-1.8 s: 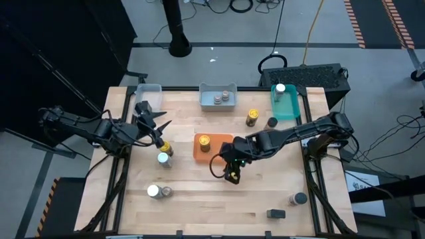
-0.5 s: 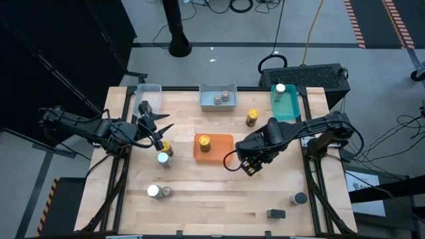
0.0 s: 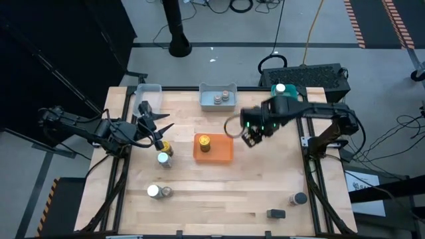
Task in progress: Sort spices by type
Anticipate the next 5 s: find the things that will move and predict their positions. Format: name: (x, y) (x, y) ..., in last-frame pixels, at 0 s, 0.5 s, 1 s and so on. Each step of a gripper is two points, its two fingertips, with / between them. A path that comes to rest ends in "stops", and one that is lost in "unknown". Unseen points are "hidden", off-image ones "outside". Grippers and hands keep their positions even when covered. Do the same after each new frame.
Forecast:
black-capped orange spice bottle: hidden (270, 125) (270, 125) (270, 125) (270, 125) (270, 125) (270, 125) (239, 124) (210, 125) (196, 125) (193, 127)
robot's left gripper: (170, 115)/(174, 123) (170, 115)/(174, 124) (170, 115)/(174, 124) (170, 115)/(174, 124) (170, 115)/(174, 123) (170, 115)/(174, 123) (171, 116)/(175, 125) (184, 123)/(187, 132) (191, 123)/(194, 132) (191, 120)/(195, 132) (193, 122)/(196, 131)
robot's right gripper: (256, 138)/(264, 132) (265, 111)/(274, 107) (278, 117)/(287, 113) (271, 119)/(280, 116) (267, 121)/(279, 118) (266, 124)/(278, 120) (268, 124)/(275, 121) (245, 128)/(251, 124) (210, 128)/(214, 121) (199, 127)/(203, 120) (199, 127)/(203, 120)

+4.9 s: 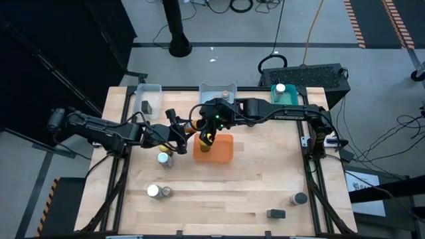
black-capped orange spice bottle: (193, 125) (196, 135) (192, 150) (190, 151) (194, 142) (200, 136) (206, 131) (206, 131) (206, 130) (205, 131) (202, 122)
robot's left gripper: (193, 121)/(196, 131) (195, 125)/(197, 132) (195, 147)/(194, 156) (196, 141)/(195, 149) (196, 139)/(195, 148) (195, 133)/(196, 146) (189, 124)/(192, 138) (197, 129)/(199, 143) (205, 124)/(207, 138) (206, 125)/(208, 136) (203, 116)/(207, 127)
robot's right gripper: (199, 127)/(203, 120) (202, 123)/(208, 108) (209, 146)/(211, 129) (199, 158)/(199, 140) (190, 151)/(191, 136) (190, 144)/(191, 138) (204, 132)/(207, 126) (205, 131)/(207, 125) (204, 132)/(206, 126) (204, 132)/(206, 126) (204, 133)/(209, 121)

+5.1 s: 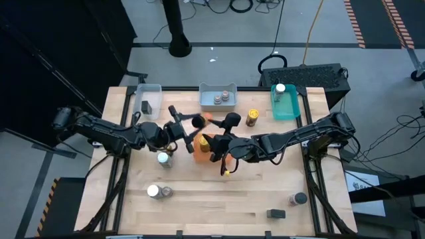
black-capped orange spice bottle: (202, 120) hidden hidden (152, 86) (152, 90) (154, 92) (154, 92) (155, 91) (154, 91) (154, 91) hidden
robot's left gripper: (201, 113)/(206, 123) (181, 84)/(188, 92) (157, 70)/(165, 74) (147, 76)/(155, 77) (145, 81)/(154, 81) (148, 83)/(157, 84) (150, 82)/(159, 83) (149, 83)/(158, 83) (149, 83)/(158, 83) (149, 79)/(159, 81) (171, 105)/(178, 113)
robot's right gripper: (204, 133)/(209, 120) (215, 126)/(220, 113) (217, 118)/(222, 106) (215, 116)/(220, 105) (215, 116)/(220, 104) (215, 116)/(221, 104) (216, 115)/(221, 104) (216, 116)/(221, 104) (216, 116)/(221, 104) (216, 116)/(221, 104) (216, 125)/(220, 112)

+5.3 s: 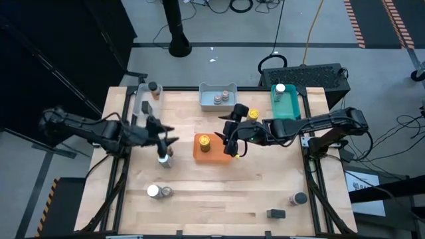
robot's left gripper: (175, 129)/(179, 138) (161, 142)/(162, 143) (160, 142)/(160, 142) (163, 144)/(163, 144) (167, 145)/(167, 145) (164, 143)/(164, 143) (166, 143)/(166, 143) (171, 145)/(171, 145) (170, 141)/(171, 148) (171, 142)/(173, 154) (171, 139)/(173, 150)

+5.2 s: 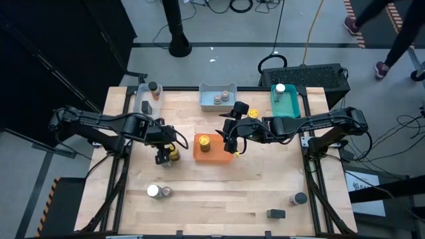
yellow-capped spice jar: (173, 152) (173, 152) (173, 152) (173, 152) (174, 152) (175, 153) (175, 153) (175, 153) (179, 150) (185, 146) (193, 144)
robot's left gripper: (171, 139)/(172, 150) (171, 140)/(172, 151) (171, 140)/(172, 152) (171, 138)/(172, 154) (169, 139)/(172, 155) (172, 142)/(174, 159) (173, 143)/(174, 156) (173, 144)/(174, 155) (174, 145)/(174, 154) (178, 138)/(178, 148) (195, 138)/(195, 149)
robot's right gripper: (216, 129)/(220, 116) (216, 129)/(220, 116) (216, 129)/(220, 116) (216, 129)/(220, 116) (216, 129)/(220, 116) (217, 129)/(220, 116) (217, 129)/(220, 116) (217, 129)/(220, 116) (217, 129)/(220, 116) (221, 128)/(225, 115) (243, 124)/(248, 111)

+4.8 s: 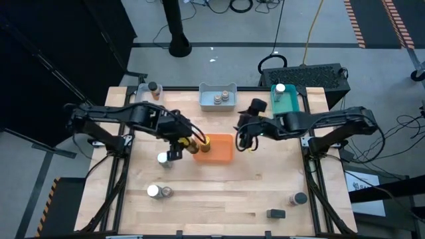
yellow-capped spice jar: (189, 144) (199, 144) (209, 144) (213, 143) stops
robot's left gripper: (187, 134)/(187, 145) (204, 138)/(203, 149) (212, 135)/(211, 146) (213, 137)/(213, 147) (213, 133)/(213, 143) (215, 132)/(215, 142) (216, 132)/(215, 142) (215, 132)/(215, 142) (215, 132)/(215, 142) (216, 134)/(215, 144) (217, 133)/(216, 146)
robot's right gripper: (235, 126)/(239, 113) (248, 123)/(255, 112) (245, 126)/(251, 115) stops

